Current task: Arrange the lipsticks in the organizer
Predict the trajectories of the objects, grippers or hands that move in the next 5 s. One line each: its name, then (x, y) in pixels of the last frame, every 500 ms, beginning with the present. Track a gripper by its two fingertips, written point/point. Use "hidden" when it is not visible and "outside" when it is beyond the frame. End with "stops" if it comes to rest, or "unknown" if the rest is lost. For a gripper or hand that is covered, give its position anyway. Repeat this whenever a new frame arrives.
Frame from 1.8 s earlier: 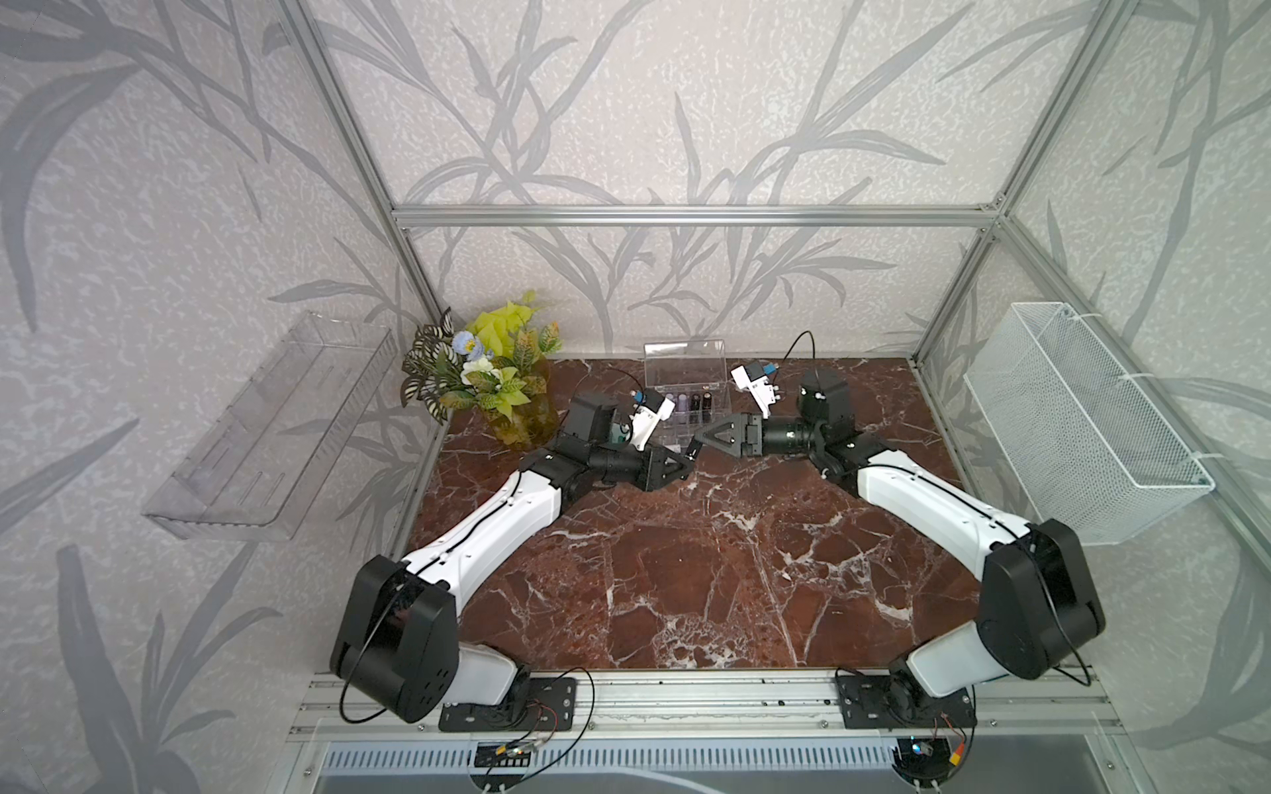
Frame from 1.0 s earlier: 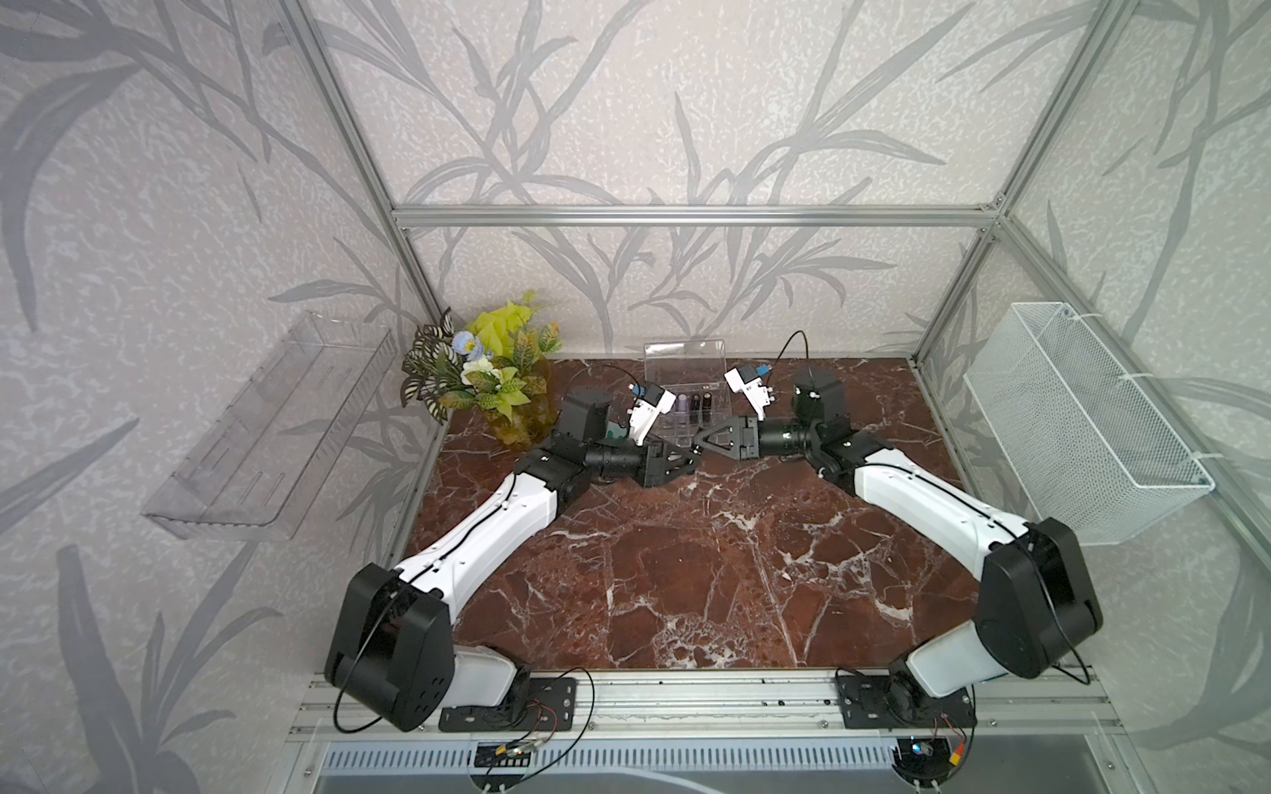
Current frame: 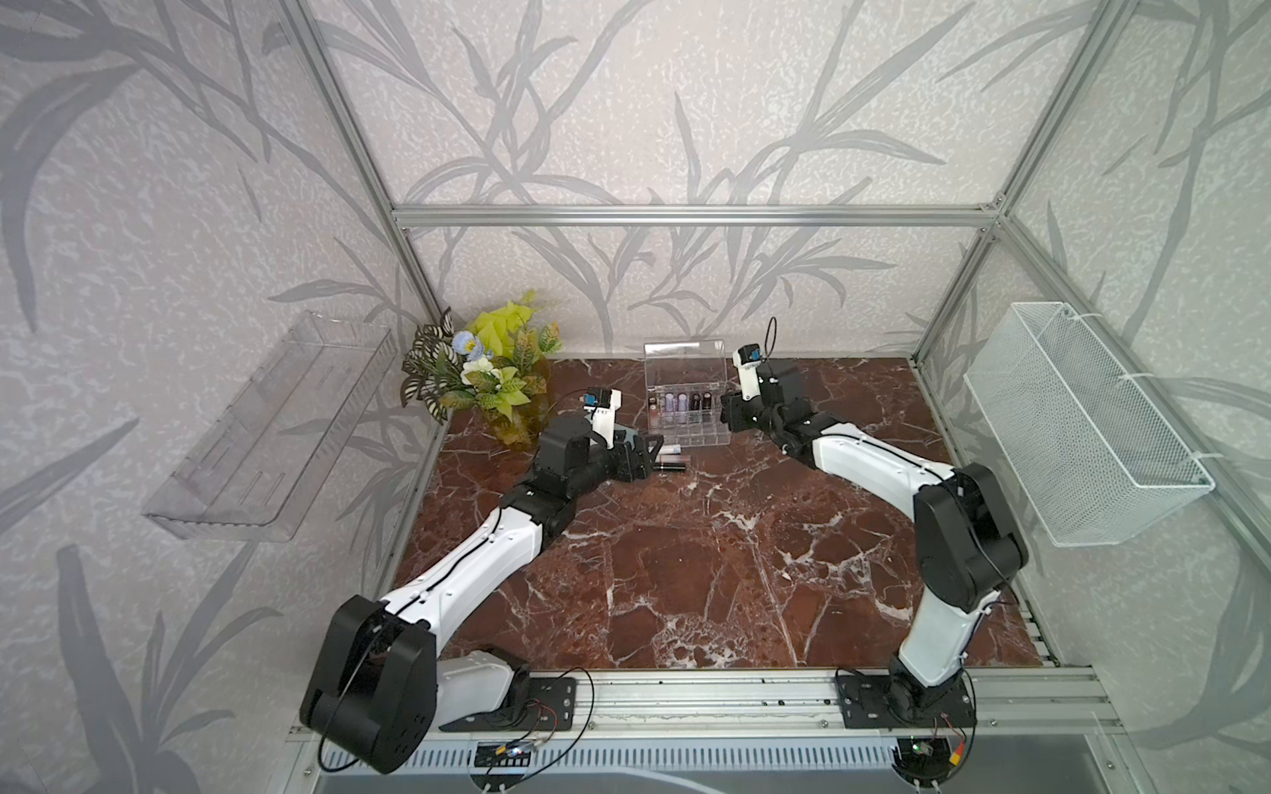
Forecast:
robot's left gripper: (627, 435)/(662, 440) (622, 436)/(658, 440) (621, 436)/(656, 440) (621, 437)/(656, 441) (621, 438)/(656, 442) (620, 438)/(656, 442) (613, 441)/(650, 445) (607, 457)/(642, 458) (629, 475)/(666, 477) (617, 470)/(656, 474) (616, 472)/(654, 478)
robot's right gripper: (722, 397)/(730, 395) (716, 379)/(725, 377) (715, 374)/(724, 372) (715, 383)/(724, 381) (718, 384)/(727, 382) (717, 384)/(725, 383) (712, 385)/(737, 381) (715, 401)/(743, 398) (720, 461)/(749, 458) (734, 452)/(762, 450) (734, 453)/(761, 451)

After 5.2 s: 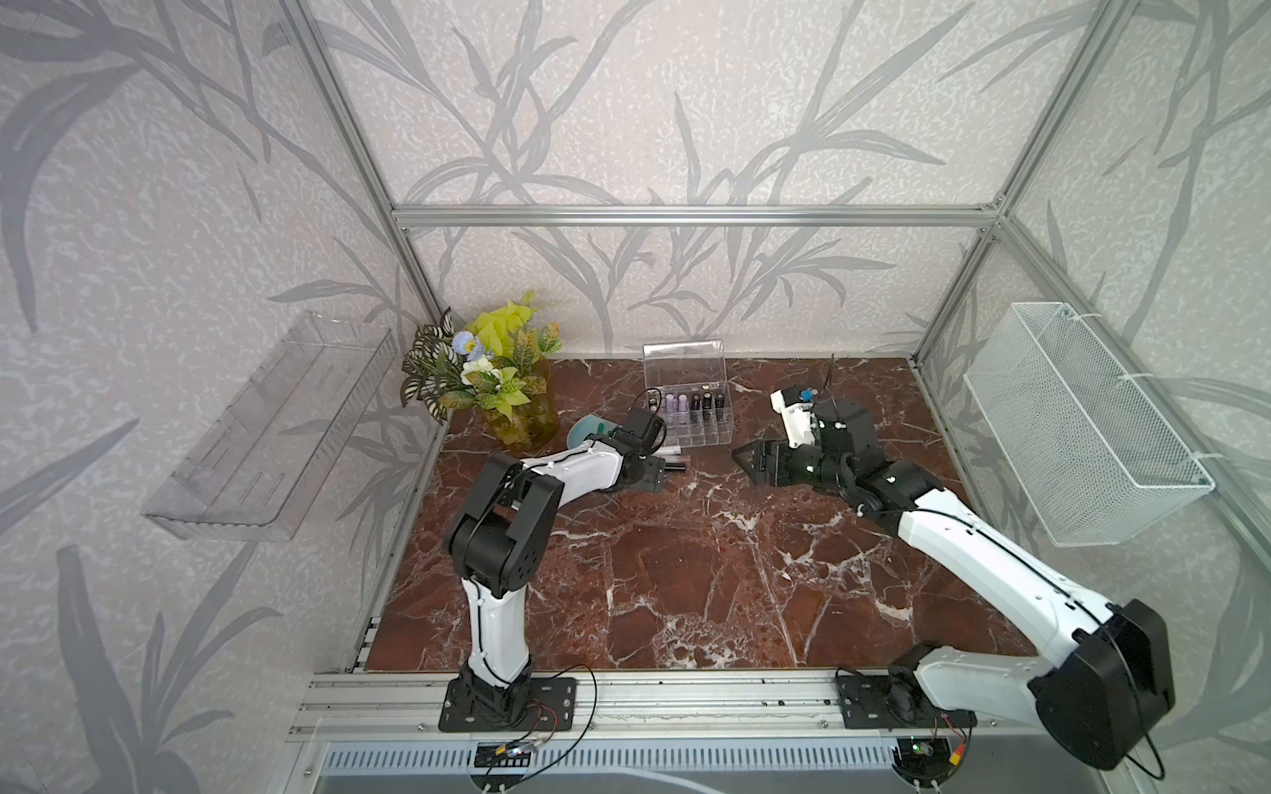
black lipstick with metallic band: (667, 468) (667, 468) (661, 468) hidden hidden hidden hidden hidden (703, 464) (707, 475) (707, 478)
robot's left gripper: (616, 471)/(654, 477) (619, 466)/(652, 473) (621, 466)/(647, 471) (613, 467)/(638, 471) (616, 466)/(637, 470) (622, 470)/(638, 472) (629, 470)/(638, 471) (634, 463)/(643, 464) (681, 477)/(687, 479) (700, 486)/(705, 489) (702, 488)/(706, 491)
robot's right gripper: (734, 453)/(761, 451) (735, 453)/(762, 451) (735, 454)/(762, 452) (734, 455)/(761, 453) (734, 455)/(760, 453) (734, 455)/(760, 453) (734, 455)/(760, 453) (738, 449)/(762, 450) (744, 437)/(754, 441) (718, 460)/(726, 461) (709, 466)/(715, 465)

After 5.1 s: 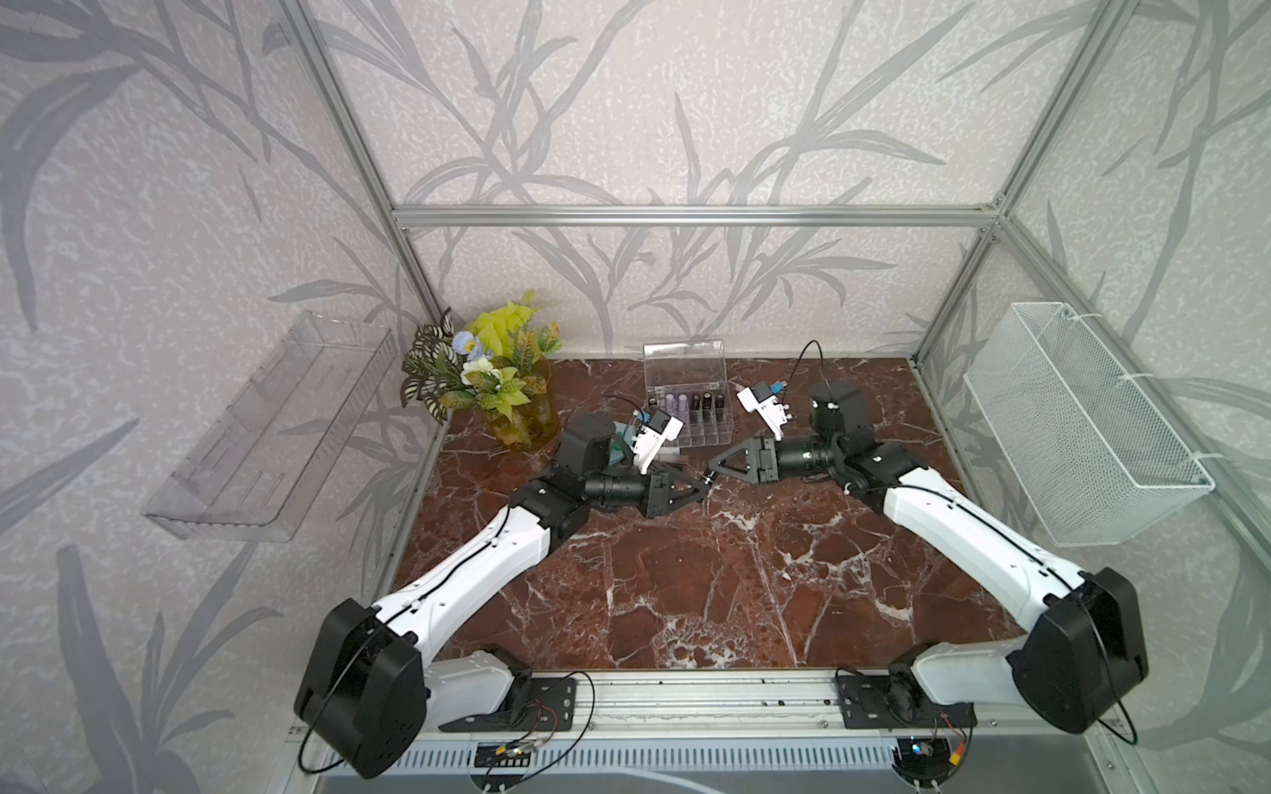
black lipstick with metallic band: (707, 478) (703, 480) (710, 444) (698, 421) (674, 409) (669, 410) (669, 413) (669, 415) (669, 415) (669, 415) hidden
robot's left gripper: (702, 488)/(707, 491) (692, 481)/(711, 493) (650, 453)/(685, 464) (606, 458)/(644, 459) (593, 467)/(631, 464) stops
robot's right gripper: (710, 466)/(715, 465) (711, 463)/(715, 462) (720, 431)/(726, 430) (699, 391)/(706, 390) (671, 383)/(679, 380) (665, 398)/(673, 394) (664, 395)/(672, 392) (660, 398)/(676, 391) (672, 417)/(692, 408) (663, 459)/(682, 449) (651, 476)/(671, 466)

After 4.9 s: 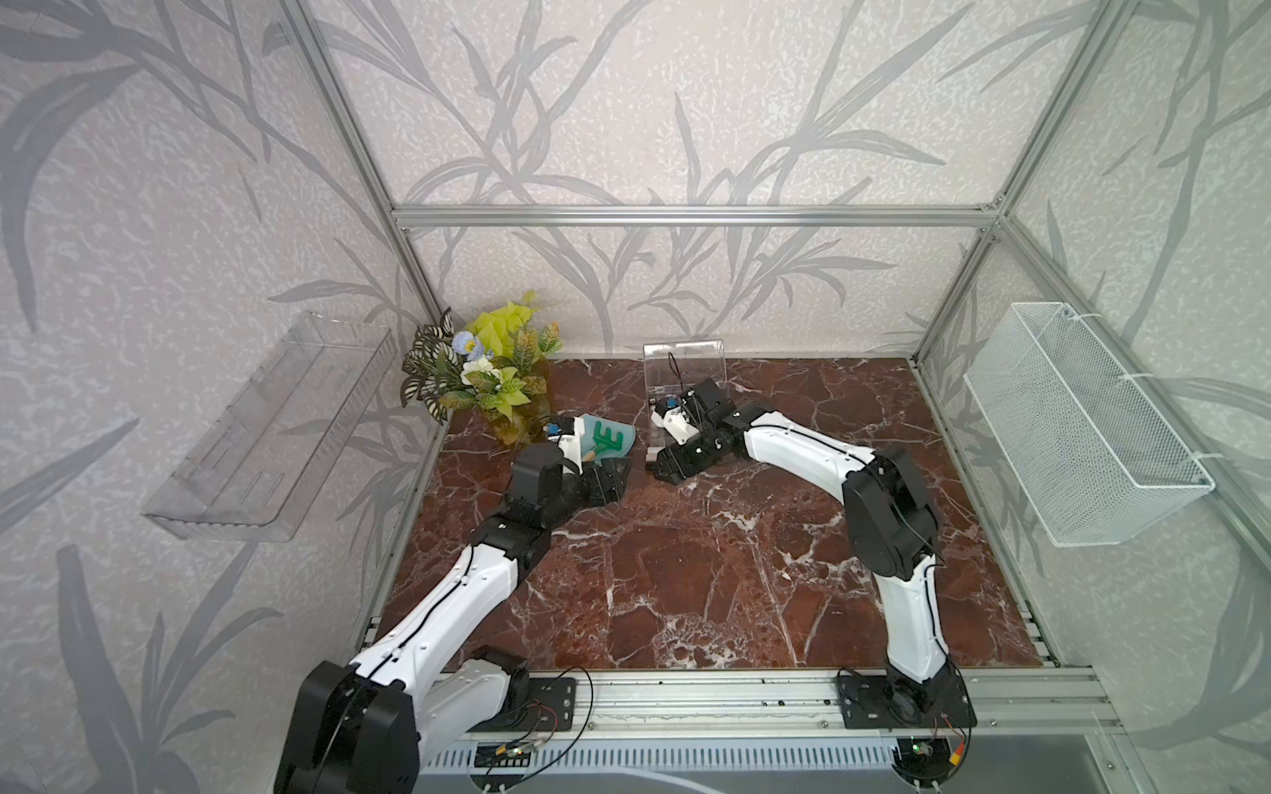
robot's left gripper: (595, 465)/(629, 462) (595, 463)/(629, 460) (595, 463)/(629, 461) (592, 465)/(626, 461) (590, 465)/(625, 461) (588, 463)/(623, 459) (583, 461)/(619, 457) (584, 461)/(622, 456) (632, 461)/(657, 456) (649, 457)/(665, 453) (656, 455)/(664, 453)
robot's right gripper: (653, 474)/(672, 464) (648, 476)/(667, 466) (649, 473)/(669, 462) (650, 473)/(670, 462) (651, 477)/(671, 466) (649, 487)/(667, 477) (652, 498)/(663, 491) (668, 504)/(675, 500) (691, 479)/(697, 477) (670, 481)/(674, 479) (667, 486)/(670, 485)

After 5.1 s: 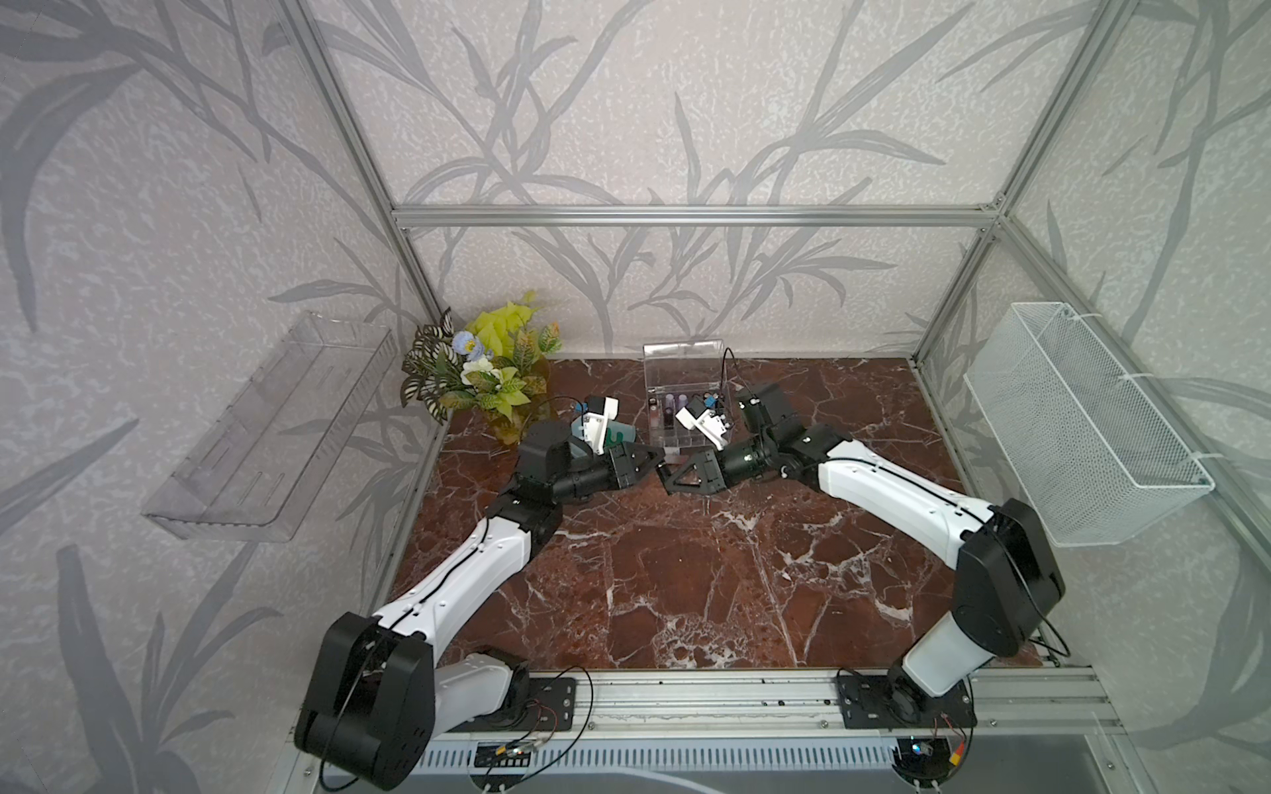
black lipstick with metallic band: (663, 472) (665, 471) (678, 450) (679, 433) hidden hidden hidden hidden hidden hidden hidden
robot's left gripper: (656, 455)/(664, 453) (662, 455)/(667, 454) (670, 427)/(679, 427) (677, 394)/(686, 396) (683, 393)/(692, 395) (685, 388)/(694, 390) (684, 385)/(693, 386) (680, 386)/(689, 388) (678, 391)/(687, 392) (662, 402)/(685, 405) (615, 412)/(643, 411)
robot's right gripper: (667, 487)/(670, 485) (668, 489)/(672, 488) (713, 454)/(728, 461) (713, 447)/(727, 455) (716, 451)/(728, 459) (714, 456)/(725, 464) (714, 458)/(724, 466) (714, 460)/(724, 468) (715, 461)/(724, 469) (717, 466)/(733, 471) (714, 471)/(742, 461)

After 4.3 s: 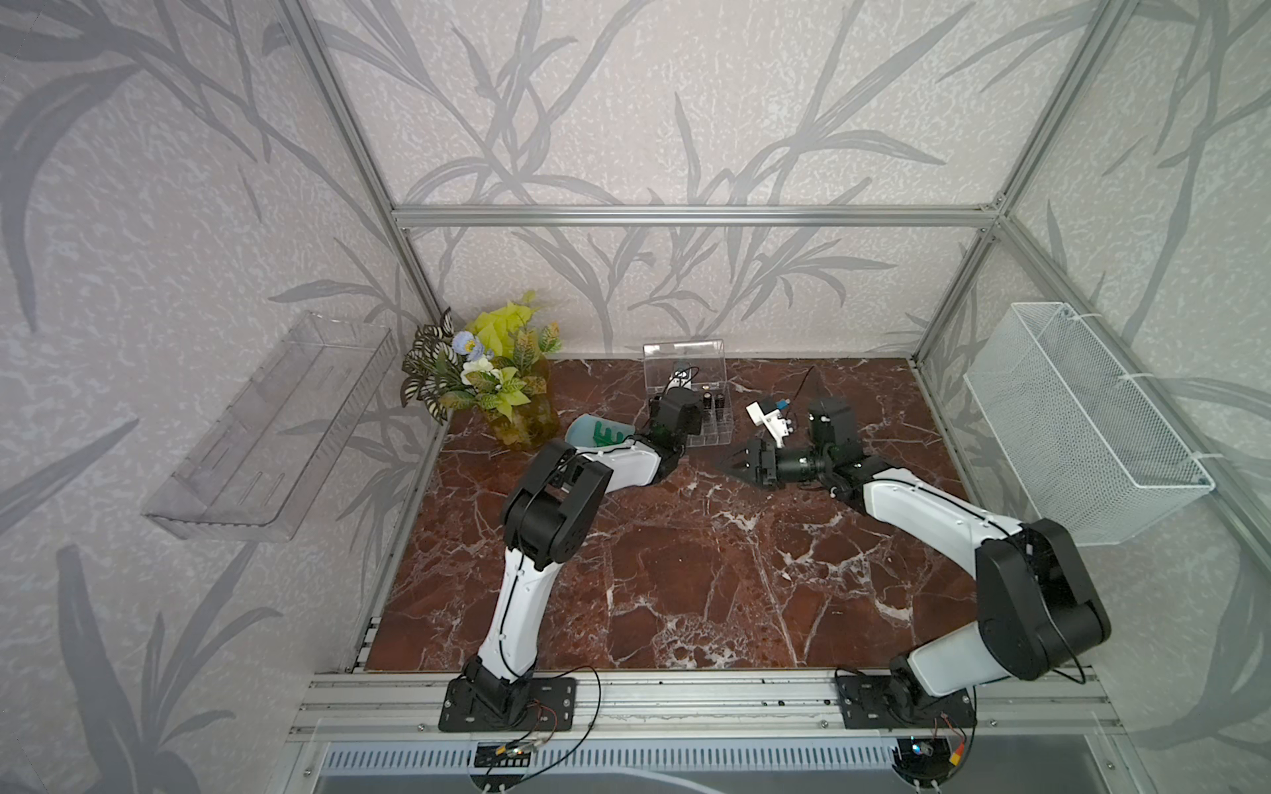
pale pink lipstick: hidden hidden hidden (663, 459) (663, 459) (663, 459) (662, 461) (658, 468) (653, 480) (650, 487) (652, 491)
robot's left gripper: (670, 393)/(693, 396) (635, 385)/(664, 386) (590, 452)/(616, 446) stops
robot's right gripper: (715, 465)/(725, 472) (726, 461)/(752, 458) (696, 482)/(723, 464) (669, 478)/(694, 456) (659, 474)/(682, 451) (660, 475)/(683, 452) (657, 476)/(680, 455) (659, 481)/(675, 465) (657, 488)/(668, 477) (655, 495)/(668, 481) (658, 500)/(664, 493)

